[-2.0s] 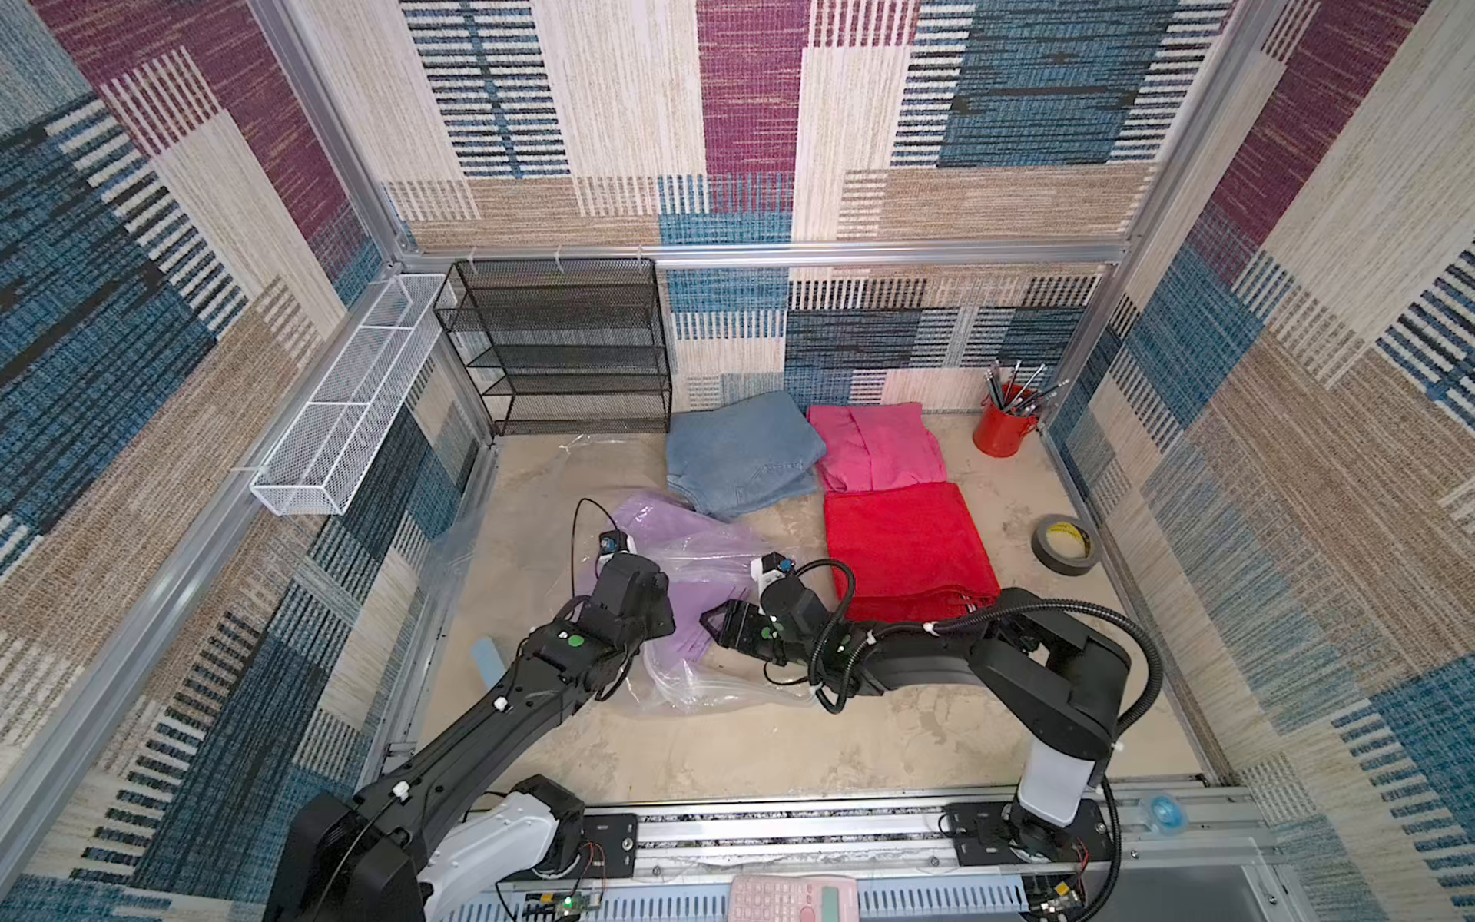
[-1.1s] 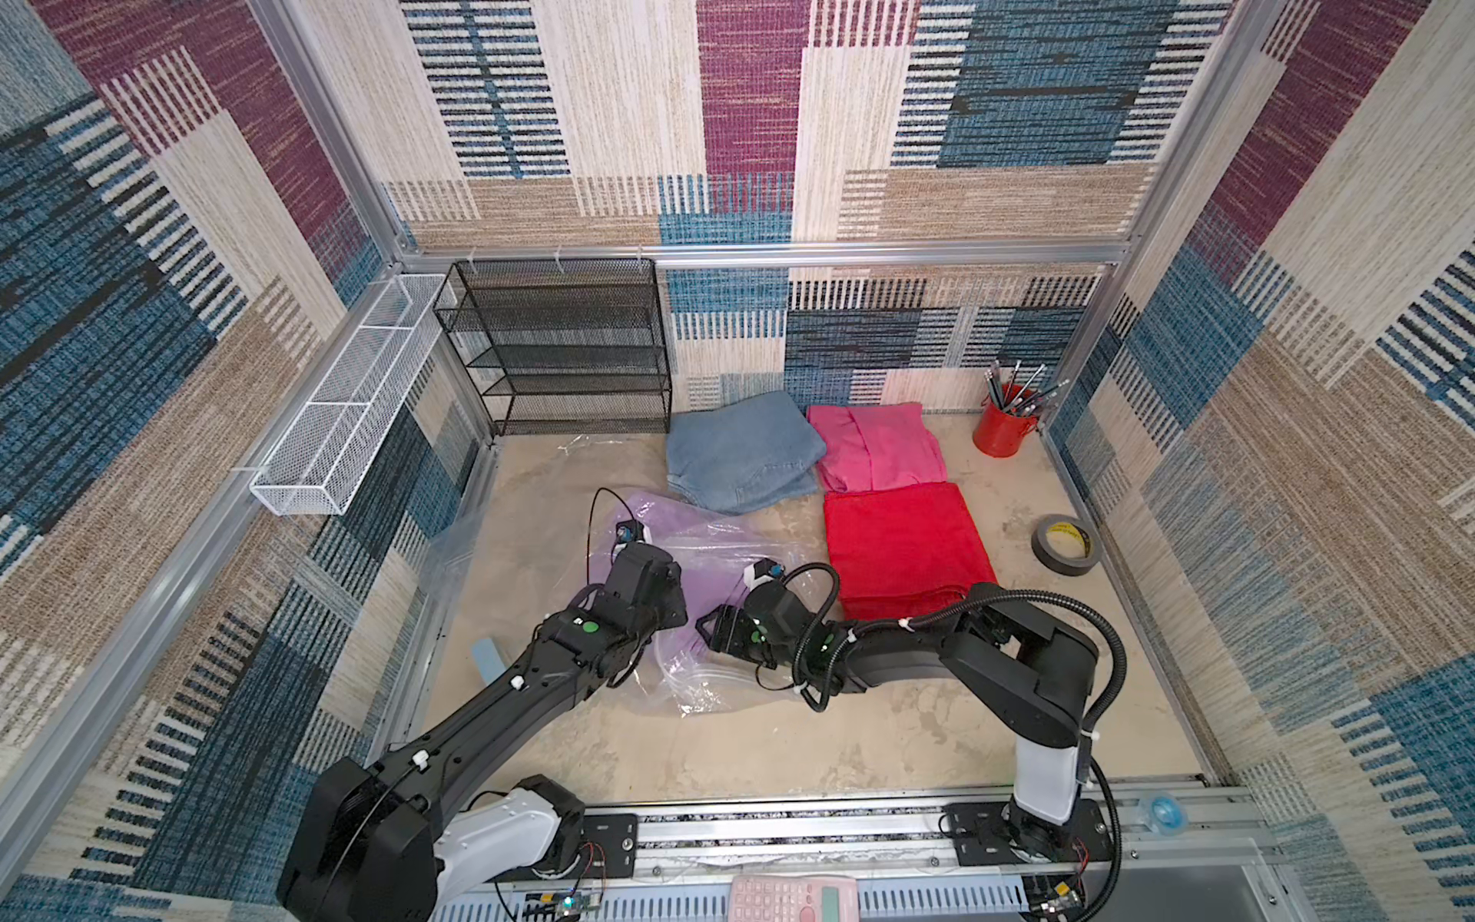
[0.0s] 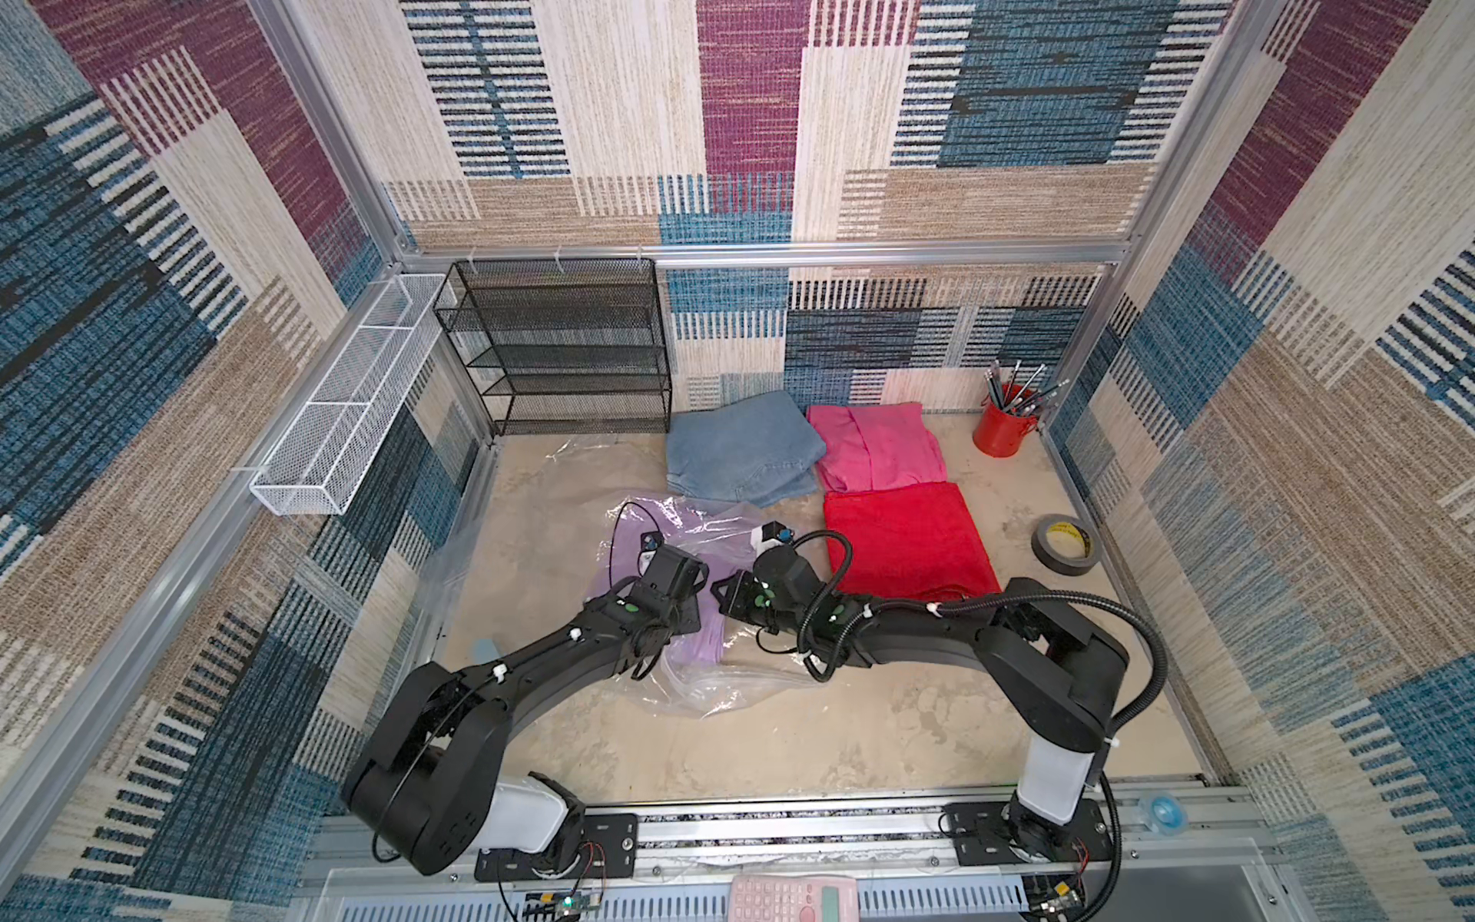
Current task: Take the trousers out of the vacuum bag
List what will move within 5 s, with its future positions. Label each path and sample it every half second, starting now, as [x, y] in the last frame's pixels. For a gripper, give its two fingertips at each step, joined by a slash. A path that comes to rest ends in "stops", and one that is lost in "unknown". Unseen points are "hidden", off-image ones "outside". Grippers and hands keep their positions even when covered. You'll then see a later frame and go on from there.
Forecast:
purple folded trousers: [694, 579] [698, 583] [702, 588] [711, 589] [741, 574] [771, 559] [811, 524] [853, 484] [895, 444] [841, 494] [762, 566]
clear plastic vacuum bag: [648, 579] [647, 579] [646, 579] [645, 578] [644, 573] [643, 568] [644, 572] [644, 578] [645, 584] [624, 586] [598, 588]
robot's left gripper: [673, 604]/[674, 604] [670, 606]/[671, 606] [669, 608]/[670, 608] [668, 611]/[669, 611] [662, 603]/[663, 603] [646, 604]/[647, 604] [631, 612]/[632, 612] [632, 600]/[633, 600] [595, 595]/[596, 595] [517, 566]/[518, 565] [510, 574]/[511, 573]
robot's right gripper: [714, 586]/[717, 587] [756, 605]/[759, 606] [751, 631]/[777, 644] [731, 599]/[733, 600] [764, 566]/[767, 567] [816, 517]/[819, 518] [835, 473]/[837, 474] [871, 412]/[873, 413] [930, 386]/[932, 387] [850, 460]/[852, 461] [770, 530]/[771, 531]

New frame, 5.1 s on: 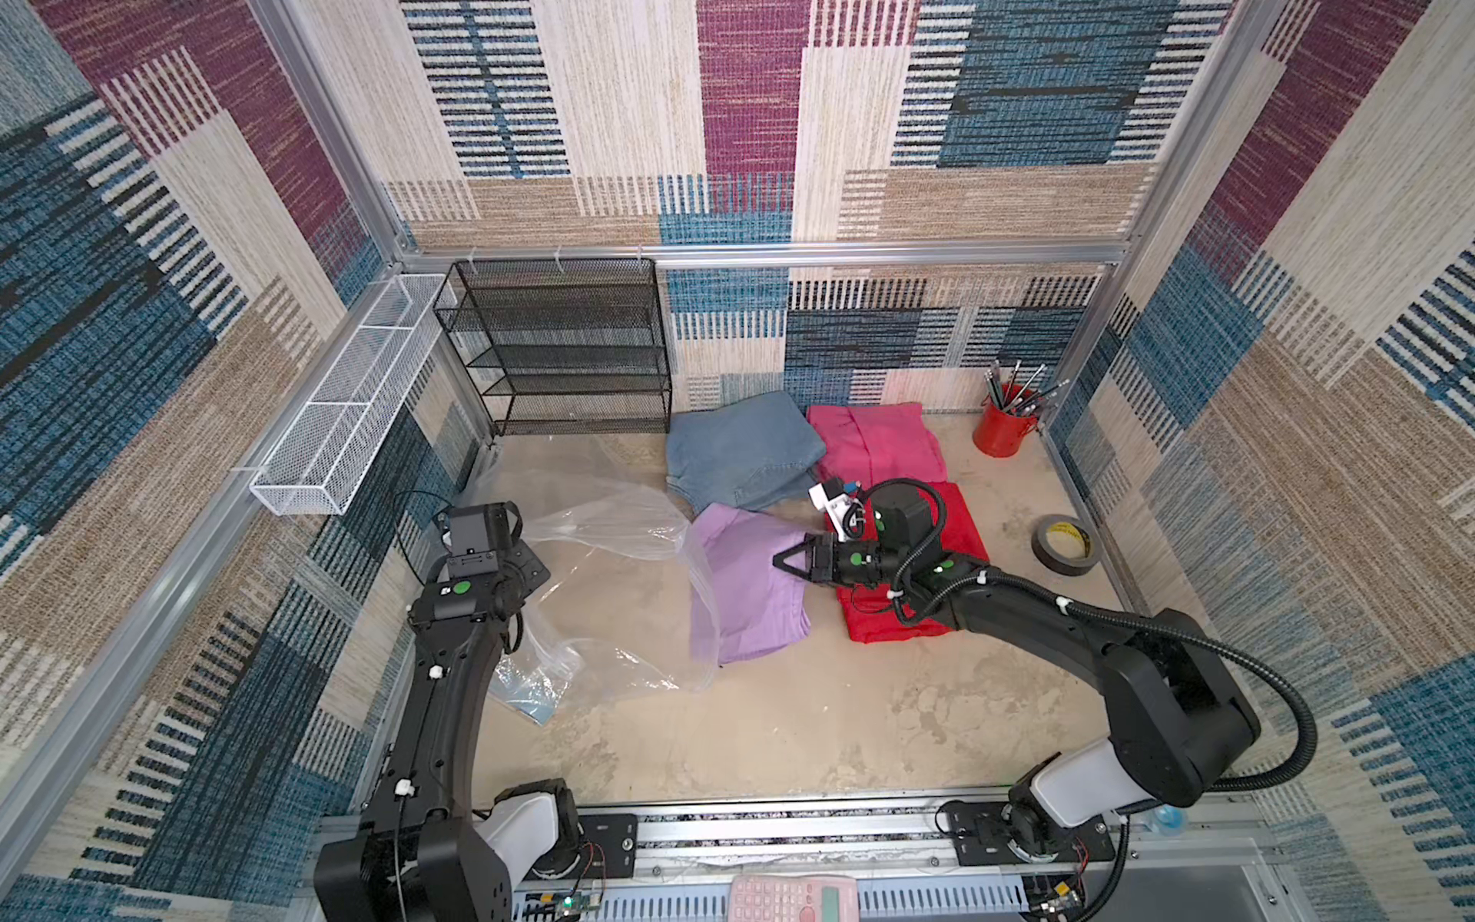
robot's left gripper: [511, 574]/[512, 573] [516, 575]/[517, 574] [524, 575]/[525, 574] [533, 578]/[534, 577] [540, 580]/[541, 579] [563, 605]/[589, 586] [556, 602]/[608, 572] [524, 578]/[582, 547] [530, 572]/[585, 540] [550, 599]/[598, 565] [546, 607]/[592, 571]
robot's right gripper: [774, 563]/[776, 564] [780, 631]/[781, 631] [792, 591]/[794, 592] [798, 582]/[801, 583] [792, 549]/[821, 552] [758, 497]/[792, 494] [664, 506]/[700, 497] [646, 562]/[678, 544] [697, 602]/[726, 591] [715, 580]/[745, 572] [661, 651]/[703, 639]

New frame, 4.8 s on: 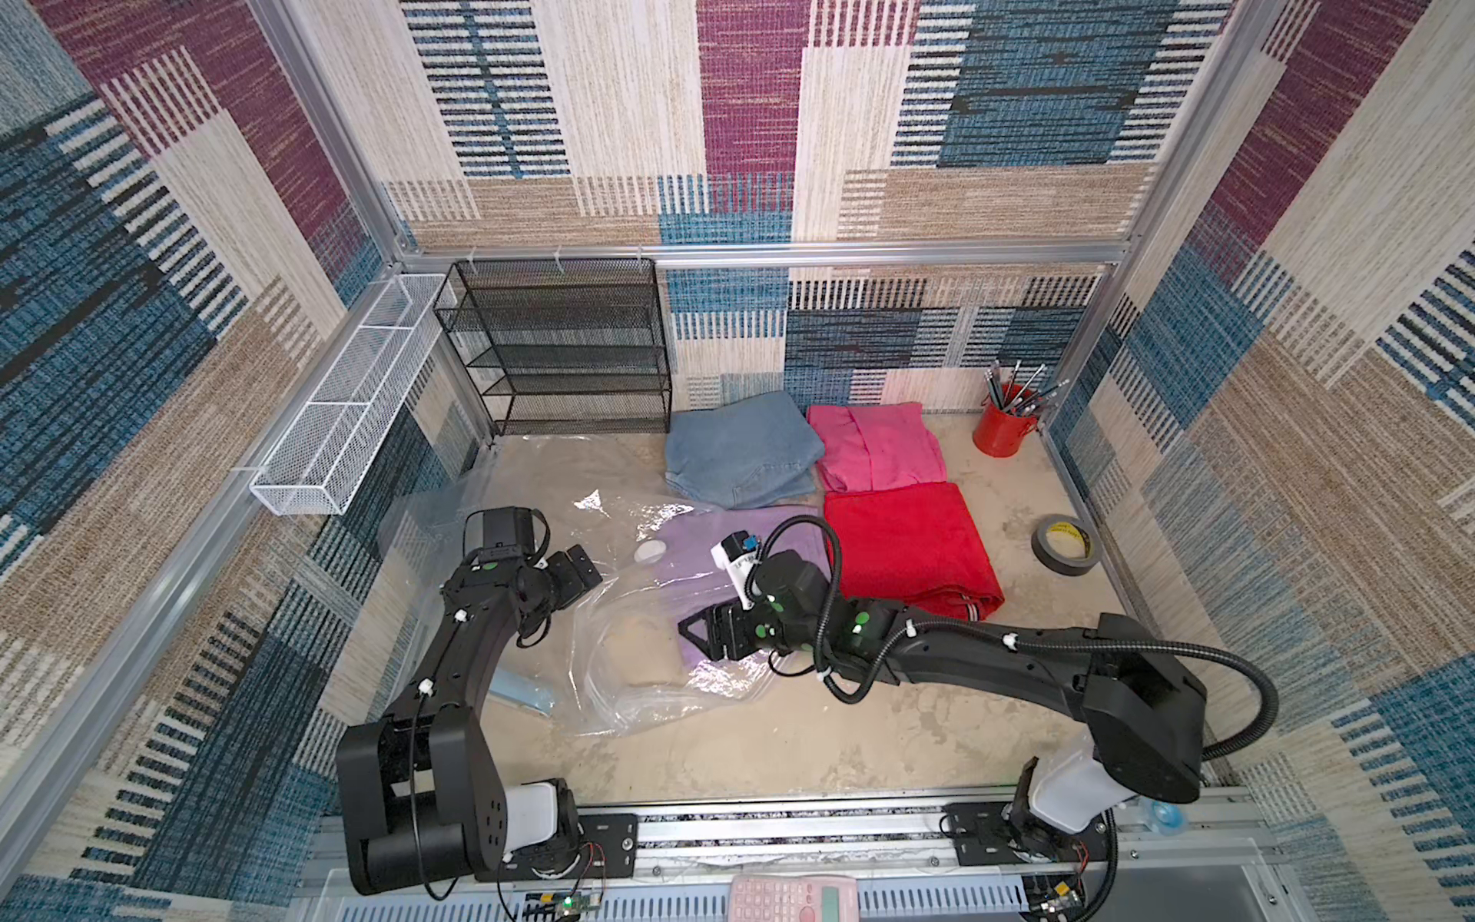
robot's right gripper: [681, 628]/[715, 615] [661, 637]/[696, 639] [668, 600]/[674, 604] [708, 621]/[709, 621] [695, 626]/[717, 623] [646, 703]/[669, 672] [641, 717]/[658, 681] [639, 700]/[641, 696] [637, 704]/[650, 677] [648, 678]/[649, 675] [630, 694]/[643, 662]

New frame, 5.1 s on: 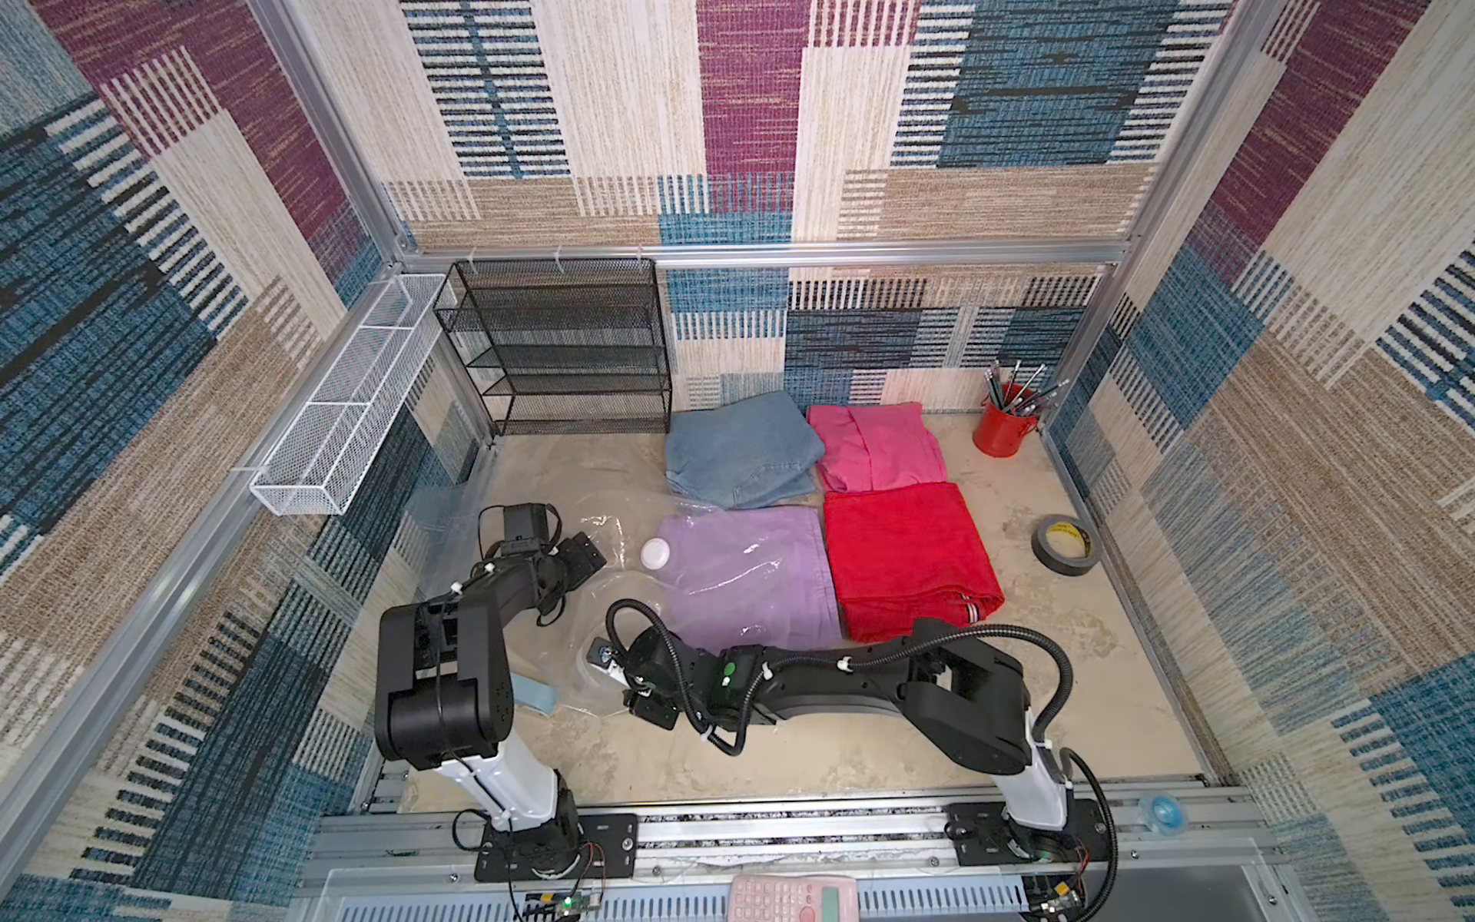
robot's left gripper: [564, 590]/[601, 558] [567, 581]/[601, 552] [569, 577]/[602, 548] [569, 577]/[602, 549] [569, 577]/[602, 548] [570, 586]/[607, 552] [557, 568]/[601, 532] [551, 621]/[598, 583] stops
robot's right gripper: [627, 692]/[639, 664] [640, 712]/[640, 710] [612, 698]/[625, 667] [625, 684]/[638, 654] [636, 665]/[637, 663] [639, 673]/[653, 645] [666, 686]/[681, 657] [650, 688]/[663, 662] [653, 695]/[655, 691] [675, 651]/[677, 649] [687, 677]/[688, 675]

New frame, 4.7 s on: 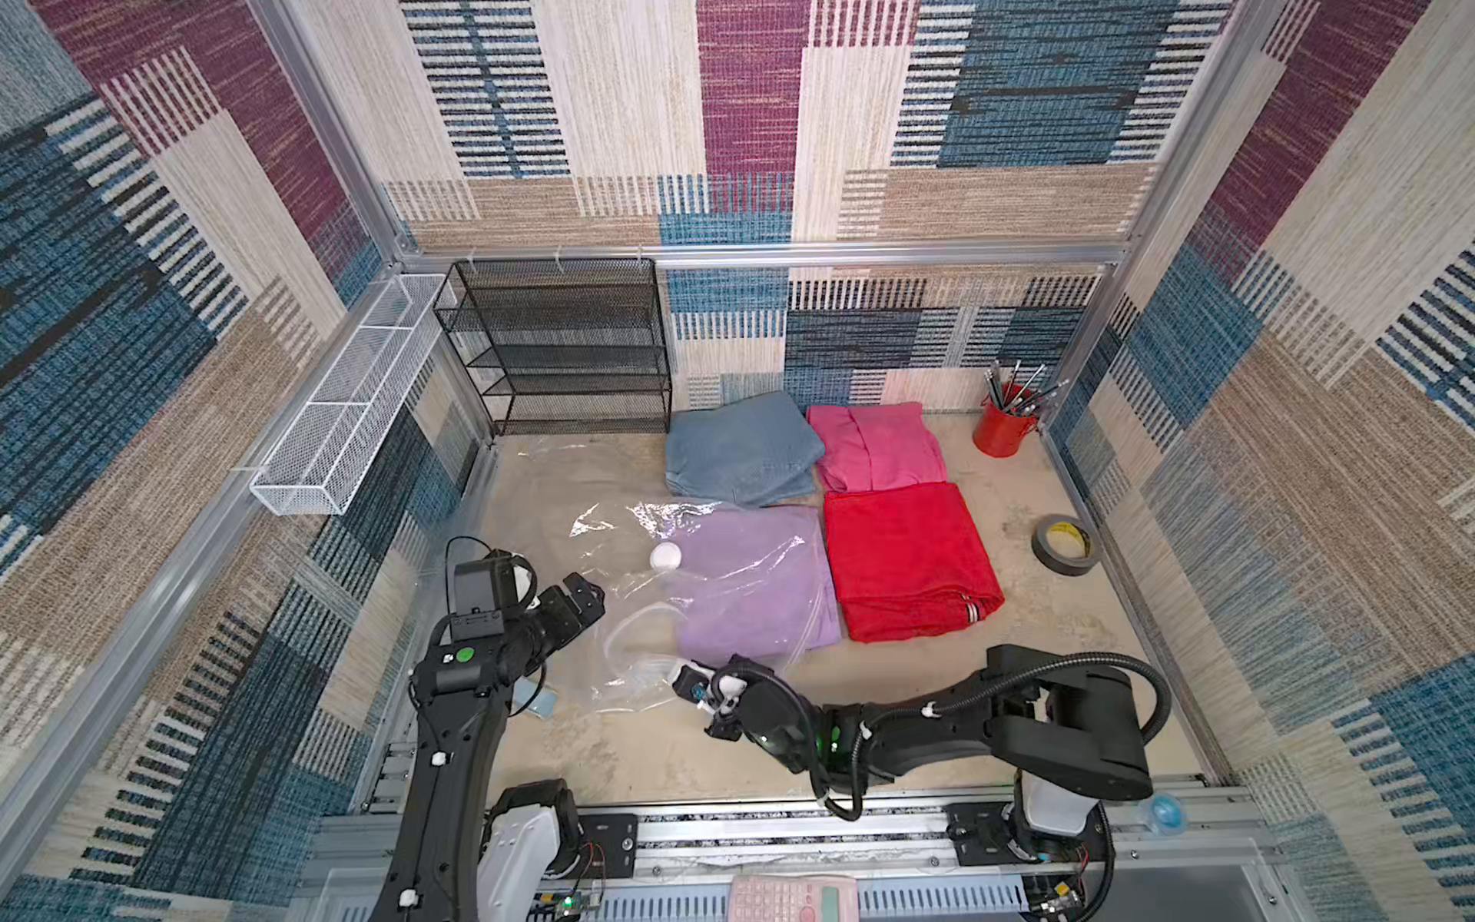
robot's left gripper: [554, 631]/[601, 592] [561, 621]/[607, 584] [574, 648]/[624, 621] [602, 694]/[662, 686] [602, 700]/[666, 696] [601, 712]/[663, 707] [595, 737]/[633, 731] [613, 728]/[648, 719] [589, 714]/[637, 703] [618, 730]/[640, 725] [627, 735]/[628, 734]
robot's right gripper: [695, 664]/[695, 663] [663, 711]/[683, 668] [727, 587]/[766, 567] [773, 600]/[807, 607] [809, 607]/[845, 622] [777, 607]/[810, 621] [795, 605]/[797, 606] [804, 578]/[805, 579] [801, 576]/[802, 576] [802, 572]/[803, 572] [818, 561]/[820, 561]

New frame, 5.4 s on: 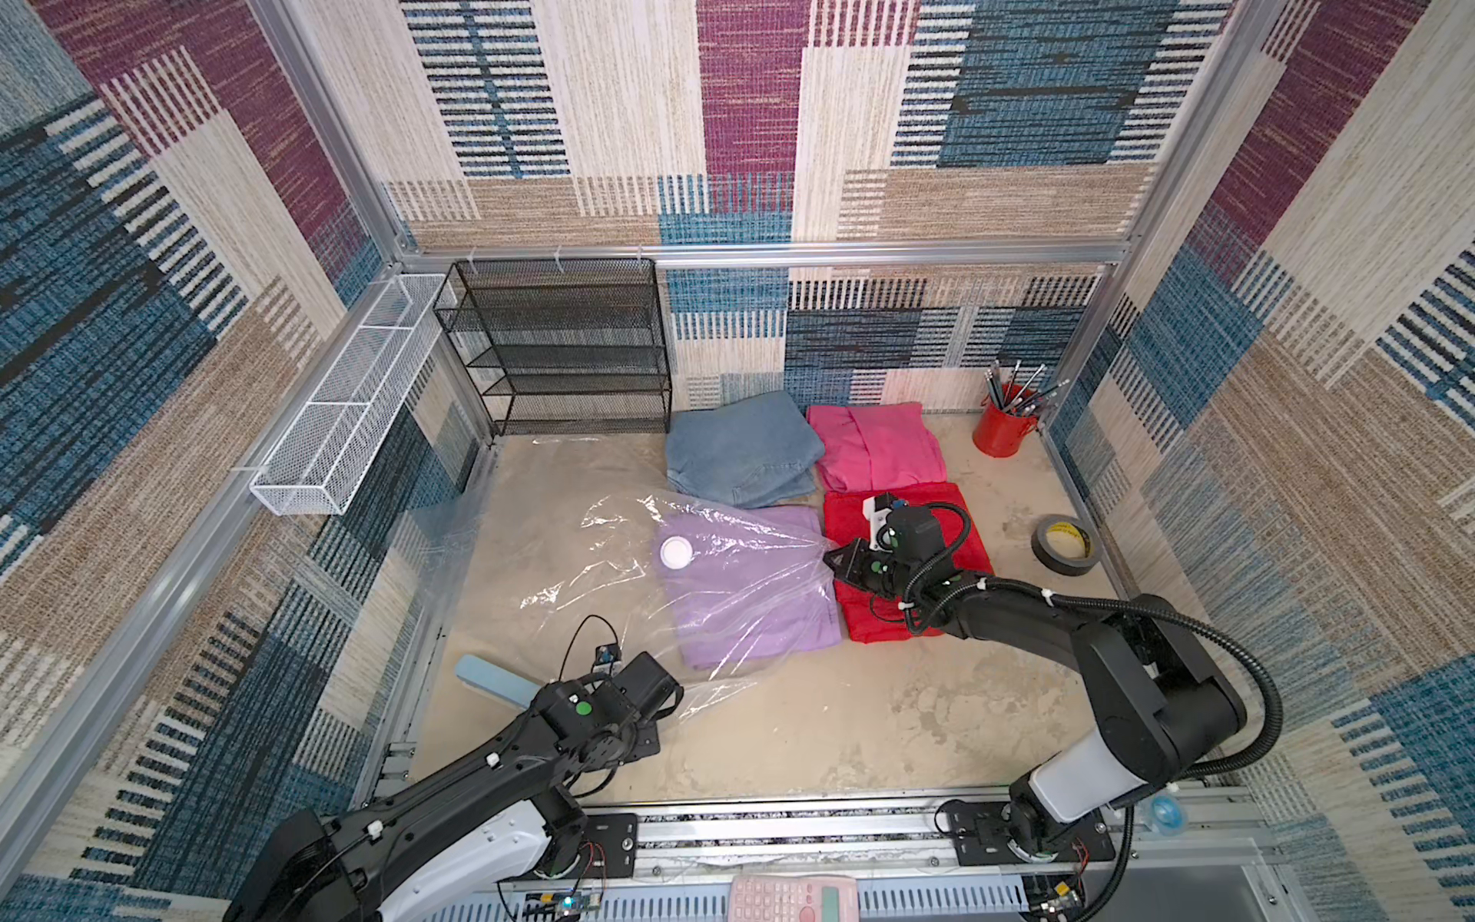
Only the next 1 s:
robot's left gripper: [630, 736]/[632, 736] [625, 656]/[687, 656] [540, 587]/[609, 584]
robot's right gripper: [826, 556]/[827, 556] [850, 505]/[895, 514] [948, 534]/[1012, 538]

